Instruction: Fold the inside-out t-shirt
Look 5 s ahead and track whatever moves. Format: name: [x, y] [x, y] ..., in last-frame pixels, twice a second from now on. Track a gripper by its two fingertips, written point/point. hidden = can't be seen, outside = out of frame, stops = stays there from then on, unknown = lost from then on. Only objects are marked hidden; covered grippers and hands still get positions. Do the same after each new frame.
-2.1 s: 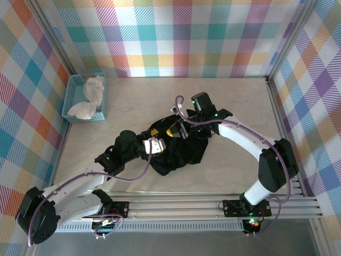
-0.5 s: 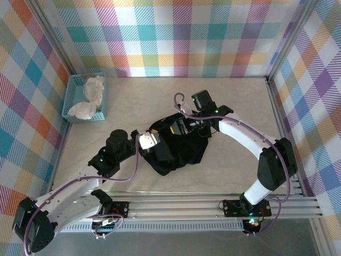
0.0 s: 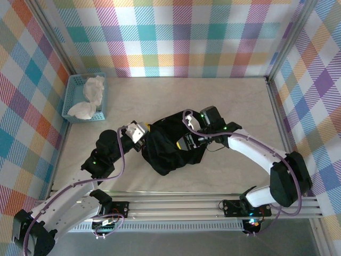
black floral-print t-shirt: [177, 142] [177, 142] [177, 142] [177, 141] [177, 142] [177, 144] [177, 146] [177, 146] [172, 124] [181, 133] [182, 133]
robot's left gripper: [148, 125]/[148, 125] [149, 125]/[149, 125] [148, 125]/[148, 125] [150, 127]/[150, 127] [147, 123]/[147, 124] [163, 159]/[163, 159] [153, 145]/[164, 151] [146, 140]/[155, 137] [151, 108]/[151, 108] [145, 133]/[156, 137] [146, 137]/[160, 138]
robot's right gripper: [178, 144]/[183, 140] [175, 148]/[179, 146] [176, 146]/[176, 146] [191, 115]/[191, 115] [192, 124]/[192, 124] [201, 150]/[201, 150] [190, 128]/[199, 126] [179, 121]/[190, 119] [195, 93]/[196, 93] [203, 121]/[213, 120] [180, 136]/[191, 132]

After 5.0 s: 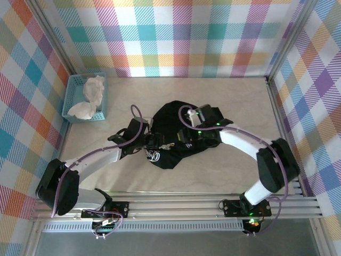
black floral-print t-shirt: [182, 133] [183, 133] [190, 127] [188, 126] [184, 126] [173, 123] [162, 125] [173, 132] [175, 132] [176, 133] [174, 139]
robot's left gripper: [146, 137]/[160, 138] [140, 146]/[153, 146] [158, 143]/[169, 143] [158, 133]/[158, 133] [145, 149]/[145, 149] [136, 127]/[136, 127] [156, 108]/[159, 108] [147, 131]/[160, 134] [151, 144]/[154, 145] [141, 131]/[141, 131] [134, 125]/[134, 125]
robot's right gripper: [181, 136]/[192, 132] [176, 134]/[176, 134] [183, 115]/[183, 115] [188, 111]/[188, 111] [185, 87]/[185, 87] [186, 72]/[186, 72] [210, 75]/[211, 75] [203, 112]/[212, 111] [172, 138]/[181, 135] [184, 125]/[184, 125] [197, 124]/[199, 123]

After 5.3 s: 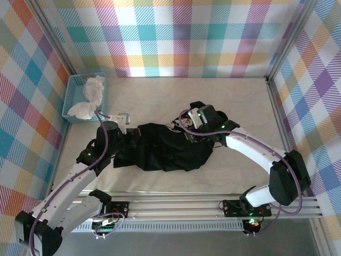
robot's left gripper: [138, 130]/[138, 130] [135, 129]/[135, 129] [122, 128]/[122, 128] [132, 135]/[144, 134] [162, 137]/[167, 138] [160, 133]/[161, 133] [157, 136]/[158, 136] [144, 145]/[147, 145] [145, 142]/[145, 142] [144, 142]/[144, 142] [137, 148]/[146, 149]
robot's right gripper: [188, 134]/[195, 129] [168, 144]/[173, 136] [162, 128]/[162, 128] [155, 117]/[155, 117] [155, 114]/[155, 114] [177, 128]/[187, 124] [176, 138]/[184, 136] [179, 122]/[179, 122] [173, 139]/[183, 136] [175, 139]/[179, 137] [180, 128]/[180, 128]

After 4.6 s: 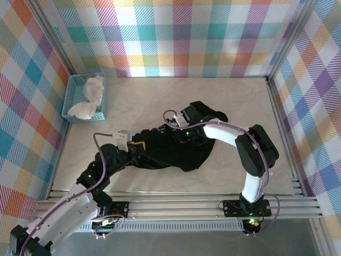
black floral-print t-shirt: [173, 143] [173, 143] [173, 143] [173, 143] [173, 142] [173, 142] [169, 140] [165, 140] [165, 141] stops
robot's left gripper: [144, 142]/[144, 142] [136, 146]/[148, 147] [152, 134]/[166, 143] [162, 134]/[166, 136] [169, 131]/[169, 131] [167, 132]/[167, 132] [163, 129]/[164, 129] [155, 124]/[156, 124] [146, 130]/[155, 132] [164, 137]/[173, 142] [169, 138]/[171, 140]
robot's right gripper: [176, 138]/[178, 137] [179, 129]/[179, 129] [180, 130]/[180, 130] [182, 131]/[182, 131] [190, 126]/[195, 123] [173, 150]/[181, 143] [170, 136]/[172, 136] [177, 140]/[178, 140] stops

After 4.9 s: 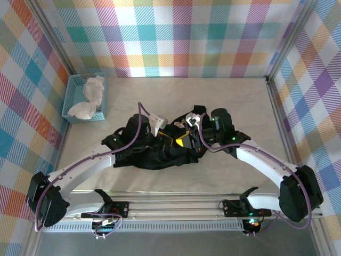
robot's left gripper: [168, 138]/[172, 140] [167, 133]/[167, 133] [166, 132]/[167, 133] [161, 137]/[172, 143] [163, 140]/[169, 143] [167, 139]/[167, 139] [166, 138]/[166, 138] [167, 140]/[167, 140] [160, 133]/[160, 133] [160, 139]/[161, 139] [161, 142]/[161, 142]
robot's right gripper: [177, 141]/[177, 140] [181, 137]/[181, 137] [181, 131]/[181, 131] [179, 130]/[179, 130] [179, 129]/[179, 129] [182, 131]/[182, 131] [187, 135]/[193, 129] [178, 138]/[184, 130] [174, 153]/[174, 153] [172, 158]/[173, 151] [171, 149]/[175, 140]

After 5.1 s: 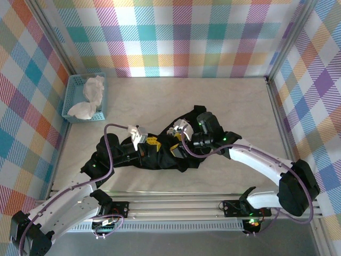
robot's left gripper: [161, 142]/[161, 142] [158, 138]/[158, 138] [144, 129]/[153, 132] [151, 137]/[160, 138] [161, 136]/[165, 136] [157, 133]/[157, 133] [159, 135]/[159, 136] [158, 134]/[158, 134] [153, 132]/[153, 132] [140, 130]/[150, 132] [159, 138]/[165, 142]
robot's right gripper: [170, 149]/[174, 139] [168, 143]/[168, 143] [168, 138]/[168, 138] [170, 130]/[170, 130] [170, 129]/[170, 129] [183, 124]/[183, 124] [182, 130]/[187, 128] [174, 139]/[182, 132] [173, 132]/[173, 132] stops

